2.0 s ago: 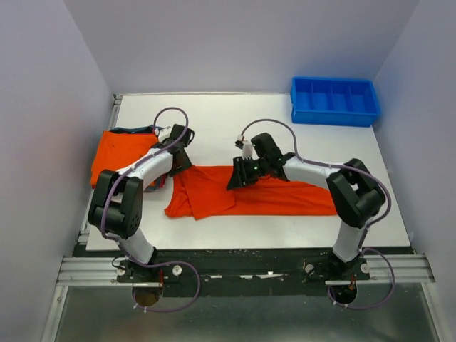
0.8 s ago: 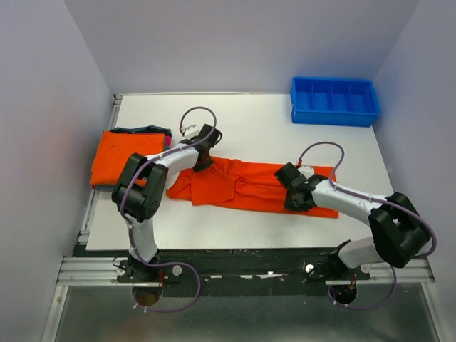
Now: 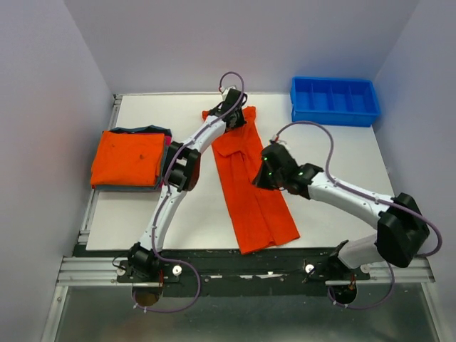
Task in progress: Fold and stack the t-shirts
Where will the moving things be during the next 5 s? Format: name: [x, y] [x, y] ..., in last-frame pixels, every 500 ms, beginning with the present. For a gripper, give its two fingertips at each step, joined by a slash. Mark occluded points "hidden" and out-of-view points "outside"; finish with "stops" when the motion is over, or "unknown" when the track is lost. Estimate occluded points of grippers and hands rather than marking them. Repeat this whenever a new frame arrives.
orange t-shirt: [251, 182] [252, 181] [247, 181] [247, 182] [247, 182] [247, 182] [247, 182] [247, 180] [246, 160] [244, 155] [245, 153]
robot's left gripper: [240, 124]/[240, 124] [253, 121]/[253, 121] [250, 116]/[251, 116] [233, 119]/[249, 115] [216, 219]/[230, 217] [213, 241]/[223, 238] [219, 248]/[227, 245] [229, 242]/[229, 242] [221, 192]/[221, 192] [217, 164]/[217, 164] [222, 156]/[222, 156]
robot's right gripper: [254, 183]/[254, 183] [275, 208]/[275, 208] [265, 215]/[266, 215] [284, 233]/[291, 234] [282, 244]/[286, 245] [284, 247]/[284, 247] [283, 245]/[283, 245] [283, 237]/[283, 237] [282, 191]/[282, 191] [271, 163]/[271, 163] [272, 155]/[272, 155]

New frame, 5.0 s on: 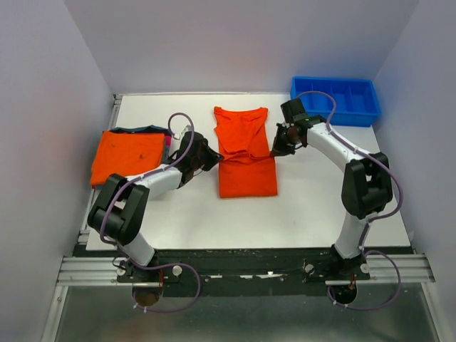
orange t-shirt: [245, 153] [245, 152] [245, 152] [245, 152] [246, 154] [250, 164] [249, 162] [248, 151] stops
robot's left gripper: [222, 156]/[222, 156] [214, 159]/[228, 148] [214, 193]/[223, 188] [213, 197]/[222, 192] [224, 192]/[224, 192] [227, 201]/[227, 201] [221, 170]/[221, 170] [223, 125]/[223, 125] [215, 133]/[230, 126] [217, 138]/[230, 131] [218, 138]/[230, 131]
robot's right gripper: [272, 155]/[272, 155] [271, 160]/[286, 166] [274, 188]/[280, 190] [275, 192]/[275, 192] [275, 193]/[275, 193] [284, 198]/[284, 198] [286, 169]/[286, 169] [280, 128]/[280, 128] [274, 140]/[285, 147] [271, 137]/[281, 144] [276, 132]/[287, 141]

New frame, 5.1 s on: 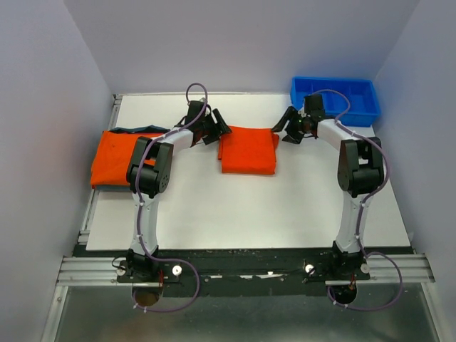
orange t-shirt: [248, 150] [248, 150] [249, 150] [249, 150] [248, 150] [242, 148] [206, 141] [147, 155] [129, 163] stops
robot's left gripper: [218, 138]/[230, 131] [218, 137]/[229, 131] [220, 136]/[229, 131] [220, 136]/[229, 131] [229, 133]/[229, 133] [219, 130]/[219, 130] [175, 123]/[175, 123] [104, 136]/[104, 136] [78, 149]/[78, 149] [82, 144]/[82, 144] [82, 137]/[82, 137]
robot's right gripper: [271, 132]/[281, 140] [272, 137]/[278, 141] [272, 139]/[277, 142] [272, 142]/[279, 146] [271, 142]/[271, 142] [265, 132]/[265, 132] [234, 133]/[234, 133] [172, 151]/[172, 151] [147, 156]/[147, 156] stops

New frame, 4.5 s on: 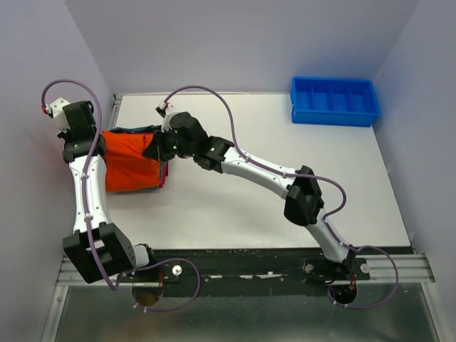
robot's left gripper: [82, 144]/[82, 144] [83, 137]/[83, 137] [68, 144]/[68, 144] [78, 143]/[78, 143] [91, 135]/[91, 135] [93, 134]/[113, 123] [96, 120]/[96, 120] [118, 142]/[118, 142] [104, 131]/[104, 131] [108, 178]/[108, 178] [102, 162]/[102, 162]
robot's right gripper: [145, 154]/[145, 154] [148, 152]/[148, 152] [137, 162]/[137, 162] [142, 153]/[142, 153] [150, 144]/[150, 144] [160, 146]/[172, 145] [145, 152]/[145, 152] [141, 180]/[141, 180] [138, 161]/[138, 161] [149, 144]/[149, 144] [157, 144]/[157, 144]

